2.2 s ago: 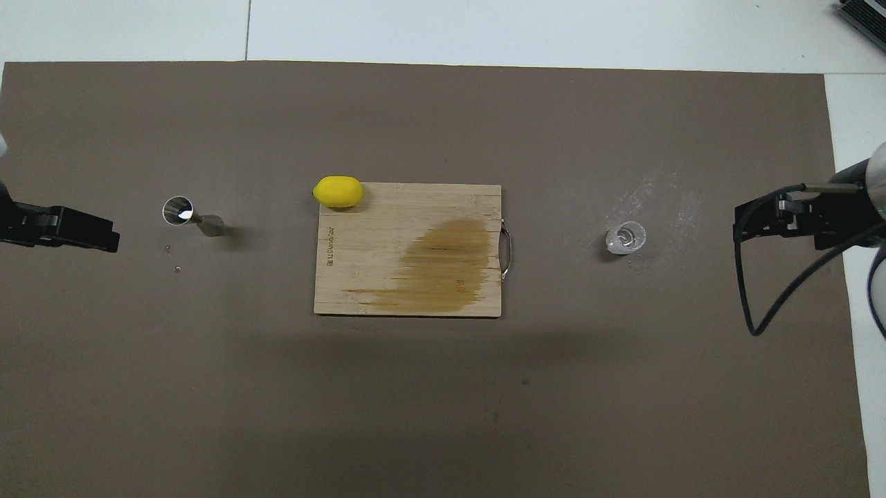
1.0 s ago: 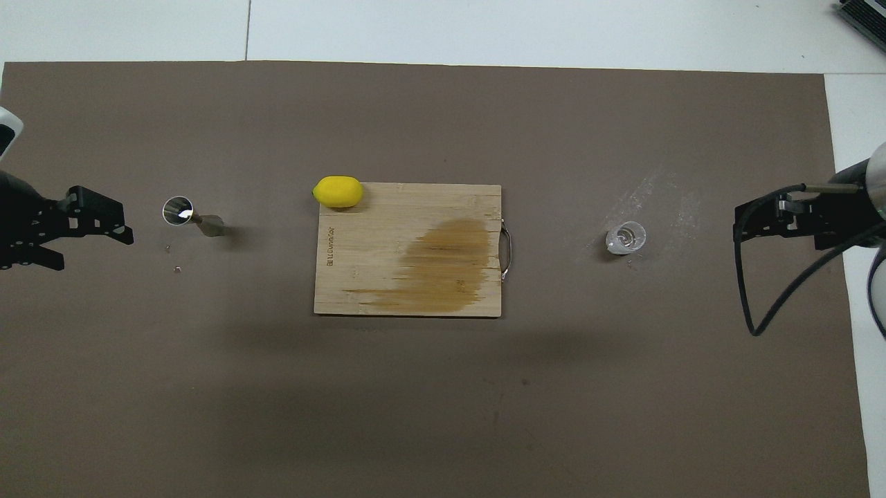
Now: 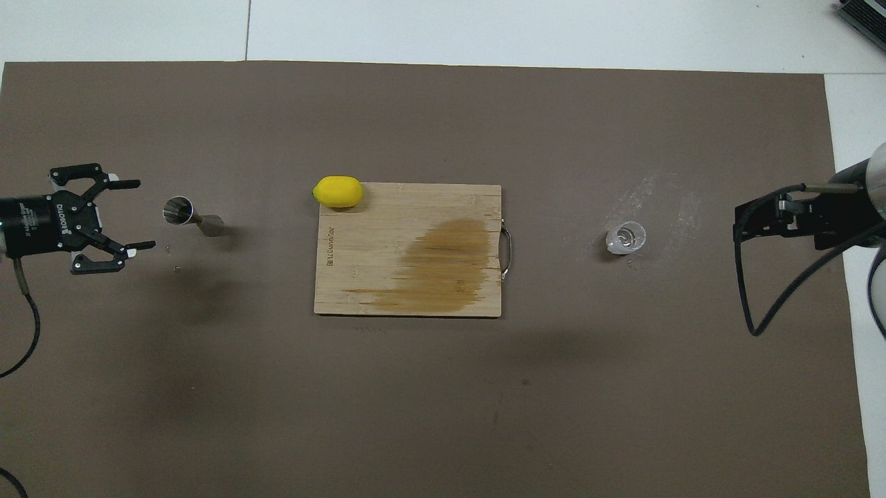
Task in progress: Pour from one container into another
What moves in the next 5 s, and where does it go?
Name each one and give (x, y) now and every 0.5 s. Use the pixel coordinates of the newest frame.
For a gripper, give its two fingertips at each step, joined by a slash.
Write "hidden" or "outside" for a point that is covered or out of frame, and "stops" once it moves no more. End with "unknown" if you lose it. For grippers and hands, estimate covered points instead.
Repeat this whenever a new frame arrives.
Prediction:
steel jigger: (192, 217) (192, 217) (192, 217) (192, 217) (192, 217) (192, 217) (192, 217) (192, 216) (190, 212) (197, 198) (249, 181)
robot's left gripper: (137, 185)/(152, 240) (141, 203)/(166, 248) (158, 207)/(184, 248) (159, 198)/(188, 235) (160, 196)/(189, 229) (166, 193)/(193, 223) (170, 194)/(194, 219) (174, 195)/(193, 216) (174, 196)/(191, 214) (170, 179)/(187, 198) (228, 154)/(245, 175)

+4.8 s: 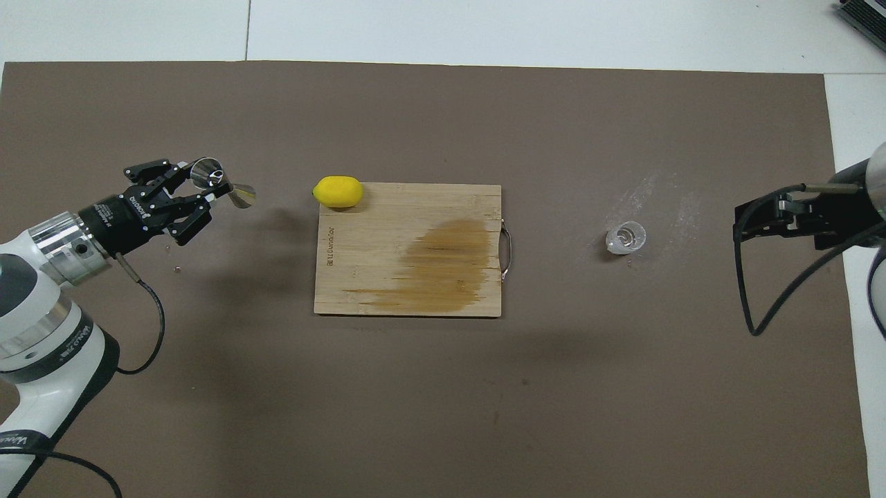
steel jigger: (223, 183) (303, 179) (405, 205) (430, 214) (452, 222) (458, 228) stops
robot's left gripper: (205, 162)/(223, 182) (291, 152)/(307, 175) (398, 182)/(418, 204) (437, 195)/(456, 217) (453, 205)/(471, 227) (454, 211)/(473, 232) (455, 211)/(473, 233) (449, 209)/(475, 239) (438, 204)/(473, 244) (418, 179)/(459, 222) (397, 149)/(430, 200)
robot's right gripper: (816, 240)/(739, 234) (816, 240)/(739, 234) (816, 240)/(739, 234) (813, 230)/(736, 221) (778, 238)/(716, 197) (748, 252)/(714, 187) (726, 260)/(707, 201) (680, 255)/(676, 202) (671, 266)/(663, 216) (657, 266)/(649, 219) (646, 264)/(639, 217)

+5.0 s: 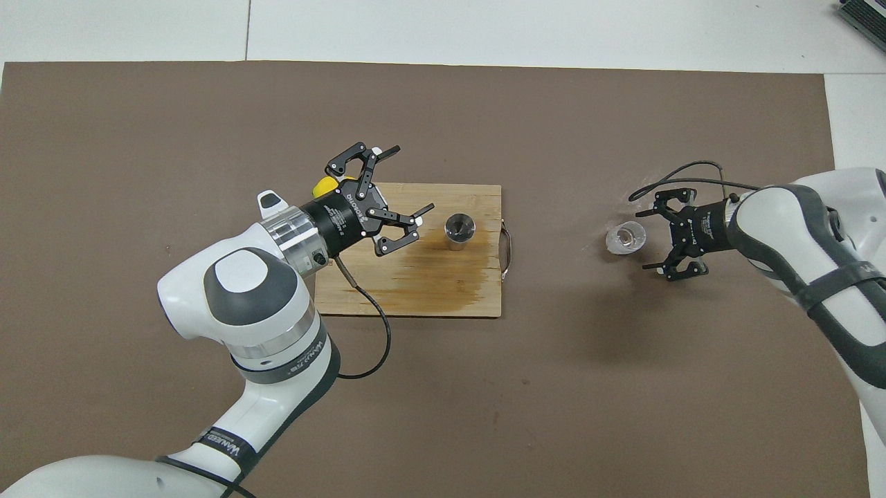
small clear glass: (626, 239) (626, 239) (626, 239) (626, 239) (626, 239) (623, 239) (596, 223) (565, 208) (532, 197) (498, 193) (487, 199)
robot's left gripper: (397, 147)/(429, 200) (400, 159)/(410, 219) (345, 185)/(328, 239) (245, 183)/(208, 229) (217, 196)/(157, 209) (173, 207)/(102, 206) (152, 220)/(76, 220) (123, 232)/(47, 238) (127, 246)/(50, 251) (117, 246)/(39, 251) (117, 245)/(39, 251)
robot's right gripper: (645, 264)/(639, 217) (635, 264)/(632, 217) (626, 266)/(622, 219) (623, 266)/(620, 220) (620, 263)/(617, 224) (615, 254)/(614, 229) (587, 237)/(587, 211) (557, 226)/(558, 198) (529, 217)/(532, 189) (500, 214)/(502, 185) (496, 216)/(495, 187)

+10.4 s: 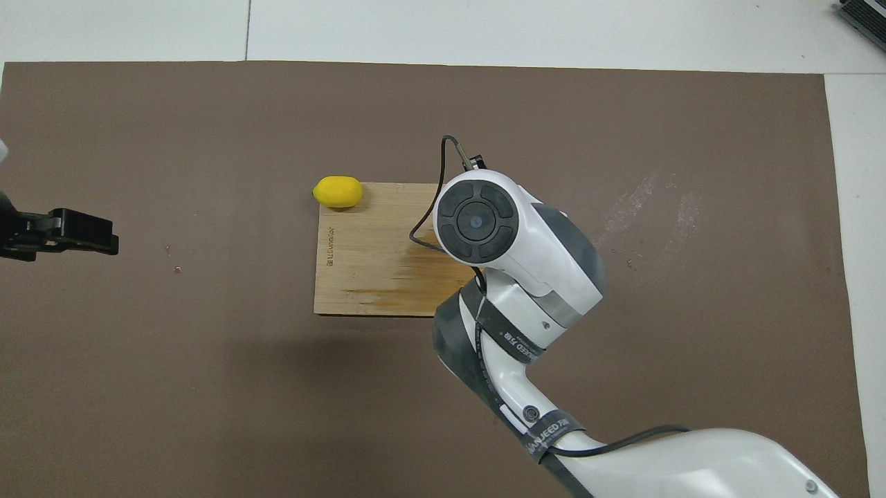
small clear glass: hidden (508, 201) (562, 191) (613, 209) (635, 223) (633, 229) stops
robot's right gripper: (499, 216)/(488, 188) (516, 214)/(509, 185) (563, 207)/(559, 179) (605, 223)/(602, 196) (628, 235)/(626, 210) (624, 243)/(622, 217) (632, 252)/(629, 207) (676, 249)/(663, 200) (694, 261)/(649, 229) (707, 244)/(647, 228) (802, 215)/(725, 197)

